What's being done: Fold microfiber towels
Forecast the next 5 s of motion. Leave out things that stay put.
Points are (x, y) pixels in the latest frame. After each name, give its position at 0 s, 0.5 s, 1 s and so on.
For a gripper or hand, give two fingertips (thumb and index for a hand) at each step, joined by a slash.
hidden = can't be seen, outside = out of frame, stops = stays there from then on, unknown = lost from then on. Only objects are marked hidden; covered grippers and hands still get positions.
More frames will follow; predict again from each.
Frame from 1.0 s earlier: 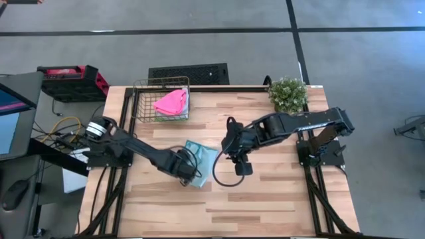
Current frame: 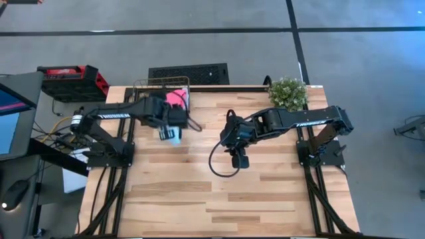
light teal microfiber towel: (173, 131) (175, 103) (174, 99) (171, 104) (161, 103) (154, 105) (155, 104) stops
robot's left gripper: (166, 116)/(166, 116) (167, 81)/(167, 81) (159, 94)/(159, 94) (155, 96)/(156, 98) (154, 87)/(157, 93) (166, 93)/(169, 98) (145, 90)/(149, 94) (157, 99)/(161, 103) (155, 87)/(159, 91) (145, 98)/(146, 99) (126, 102)/(126, 102)
robot's right gripper: (225, 152)/(225, 144) (223, 151)/(223, 143) (223, 150)/(222, 142) (223, 148)/(222, 140) (223, 143)/(223, 135) (223, 141)/(224, 132) (222, 140)/(223, 132) (222, 140)/(223, 132) (229, 134)/(230, 126) (255, 116)/(255, 115) (273, 114)/(273, 114)

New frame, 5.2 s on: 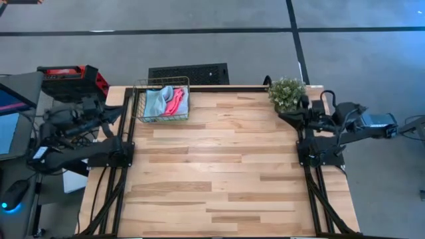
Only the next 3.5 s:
hand on the left: outside outside outside outside outside (4, 234)/(15, 216) (15, 216)/(15, 201) (25, 199)/(14, 187)
robot's left gripper: (128, 106)/(128, 106) (144, 112)/(144, 112) (161, 119)/(161, 119) (165, 124)/(165, 124) stops
robot's right gripper: (278, 115)/(278, 115) (281, 119)/(281, 119) (277, 129)/(277, 128) (270, 134)/(270, 134) (266, 133)/(266, 132) stops

